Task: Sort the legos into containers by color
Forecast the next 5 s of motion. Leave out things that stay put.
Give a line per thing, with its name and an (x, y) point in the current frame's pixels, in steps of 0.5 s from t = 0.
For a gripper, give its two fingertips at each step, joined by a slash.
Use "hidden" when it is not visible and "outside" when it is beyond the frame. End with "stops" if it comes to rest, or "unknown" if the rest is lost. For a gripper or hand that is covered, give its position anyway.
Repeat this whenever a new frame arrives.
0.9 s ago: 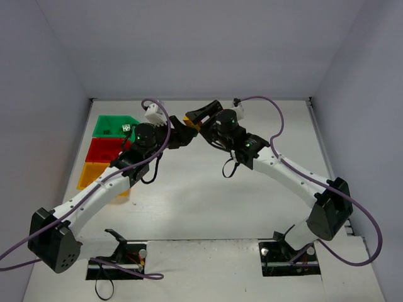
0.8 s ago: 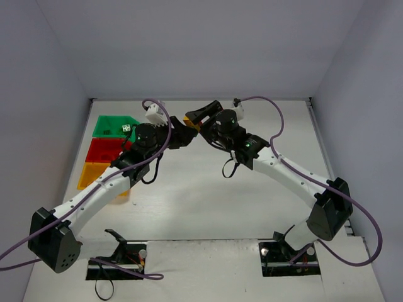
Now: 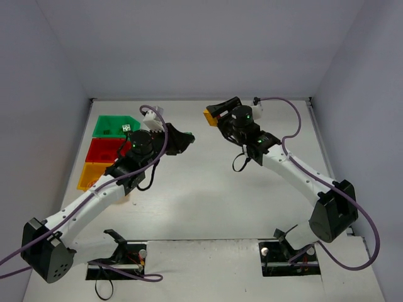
green lego brick: (188, 136) (179, 137) hidden (127, 130) hidden hidden hidden hidden hidden hidden hidden
red lego brick: hidden (220, 129) (213, 147) (207, 150) (199, 149) (193, 154) (193, 154) (194, 153) (194, 152) (189, 150) (172, 146)
yellow lego brick: (212, 117) (216, 132) (219, 150) (212, 152) (205, 150) (201, 154) (201, 154) (201, 155) (202, 153) (206, 155) (219, 163)
robot's left gripper: (186, 136)/(191, 135) (137, 129)/(143, 125) (114, 128)/(124, 122) (130, 123)/(144, 116) (189, 146)/(201, 143) (191, 152)/(198, 150) (191, 153)/(196, 152) (192, 152)/(197, 151) (192, 152)/(197, 151) (193, 151)/(198, 150) (177, 147)/(181, 145)
robot's right gripper: (208, 109)/(215, 121) (212, 129)/(225, 135) (212, 147)/(225, 144) (205, 155)/(214, 144) (192, 159)/(197, 143) (190, 162)/(194, 145) (191, 163)/(195, 145) (194, 166)/(199, 148) (193, 164)/(199, 146) (194, 162)/(199, 146) (215, 170)/(223, 156)

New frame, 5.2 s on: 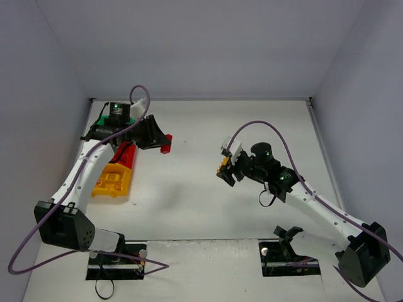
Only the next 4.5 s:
red lego brick: (166, 144) (120, 149) (117, 154) hidden hidden hidden (117, 154) (117, 154) hidden hidden
yellow lego brick: (224, 166) (223, 166) (217, 162) (206, 159) (200, 160) (195, 163) (140, 167) (116, 174) stops
robot's left gripper: (163, 144)/(168, 142) (103, 149)/(110, 145) (109, 141)/(126, 132) (178, 149)/(192, 147) (191, 159)/(205, 157) (197, 159)/(202, 158) (135, 163)/(141, 159) (94, 177)/(105, 164) (99, 167)/(117, 152) (134, 153)/(156, 153)
robot's right gripper: (217, 173)/(225, 159) (216, 174)/(224, 161) (212, 174)/(218, 159) (199, 168)/(203, 152) (194, 170)/(197, 153) (192, 171)/(196, 152) (203, 167)/(216, 146) (213, 167)/(232, 150) (227, 153)/(251, 144) (247, 140)/(274, 137)

